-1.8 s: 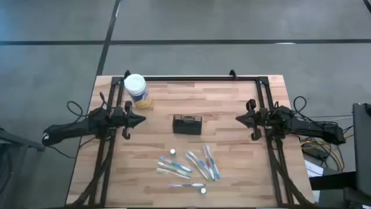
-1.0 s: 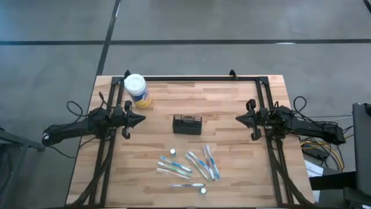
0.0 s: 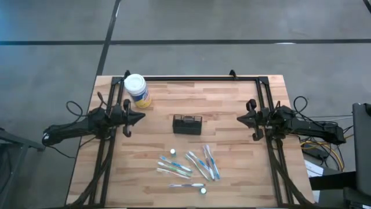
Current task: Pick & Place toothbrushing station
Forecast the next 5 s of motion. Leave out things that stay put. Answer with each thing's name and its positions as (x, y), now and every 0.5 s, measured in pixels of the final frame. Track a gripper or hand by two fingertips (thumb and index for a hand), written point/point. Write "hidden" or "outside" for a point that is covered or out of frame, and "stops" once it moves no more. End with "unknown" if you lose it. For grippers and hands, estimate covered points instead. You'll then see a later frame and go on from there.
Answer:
robot's left gripper: (144, 114)/(144, 115) (144, 112)/(144, 113) (143, 111)/(143, 112) (143, 112)/(144, 112) (144, 112)/(144, 112) (144, 113)/(144, 113) (143, 114)/(143, 114) (148, 118)/(148, 120) (164, 129)/(161, 138) (172, 147)/(168, 156) (176, 150)/(171, 158)

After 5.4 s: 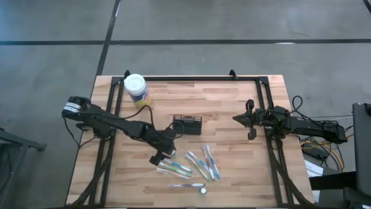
teal toothpaste tube with white cap: (173, 153) (173, 154) (173, 148) (166, 140) (157, 133) (153, 130) (152, 127) (166, 124) (184, 122) stops
robot's left gripper: (176, 150)/(172, 157) (176, 150)/(173, 154) (175, 147)/(173, 151) (161, 129)/(160, 134) (151, 127)/(150, 131) (149, 127)/(148, 131) (148, 126)/(147, 130) (155, 108)/(156, 112) (184, 116)/(184, 120) (188, 115)/(189, 119) (187, 118)/(187, 122)

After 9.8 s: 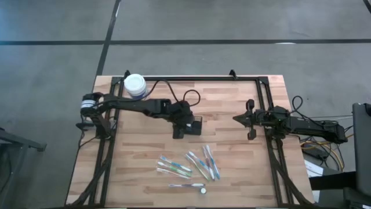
robot's left gripper: (190, 121)/(189, 125) (187, 117)/(187, 121) (187, 120)/(187, 124) (187, 121)/(187, 126) (189, 118)/(189, 125) (182, 101)/(182, 108) (153, 97)/(153, 98) (151, 110)/(151, 110) (152, 116)/(152, 116) stops
robot's right gripper: (233, 118)/(233, 118) (233, 118)/(233, 118) (233, 118)/(233, 118) (233, 118)/(233, 118) (233, 118)/(233, 118) (233, 118)/(233, 118) (233, 118)/(233, 118) (233, 118)/(233, 118) (233, 118)/(233, 118) (236, 117)/(236, 117) (221, 143)/(221, 143)

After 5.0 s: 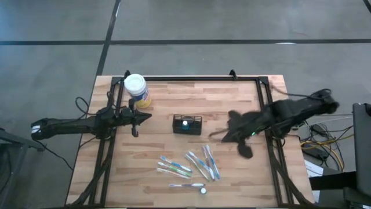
passerby's hand: outside outside outside (361, 23)/(359, 26) (304, 25)/(305, 28) (234, 27)/(237, 31) (152, 13)/(154, 17) (128, 17)/(130, 20) (19, 5)/(23, 8) (2, 13)/(4, 17) outside
robot's right gripper: (221, 143)/(221, 143) (207, 173)/(207, 170) (200, 192)/(200, 183) (201, 196)/(201, 186) (201, 197)/(202, 188) (202, 197)/(202, 188) (202, 197)/(203, 188) (202, 196)/(202, 188) (202, 195)/(202, 190) (202, 194)/(202, 190) (200, 179)/(200, 175)

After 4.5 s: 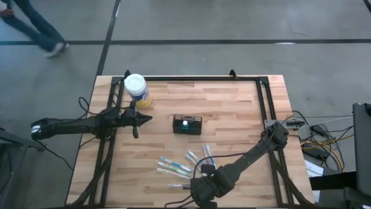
teal toothpaste tube with white cap: hidden hidden (212, 136) (216, 133) (221, 129) (225, 125) (225, 128) (230, 124) (230, 112) (207, 118) (200, 120)
robot's right gripper: (202, 194)/(202, 190) (200, 179)/(200, 175) (213, 145)/(212, 141) (235, 123)/(235, 119) (237, 122)/(238, 118) (233, 128)/(233, 125) (233, 130)/(233, 127) (238, 126)/(238, 123) (237, 116)/(238, 112) (213, 119)/(213, 116) (195, 122)/(194, 119)

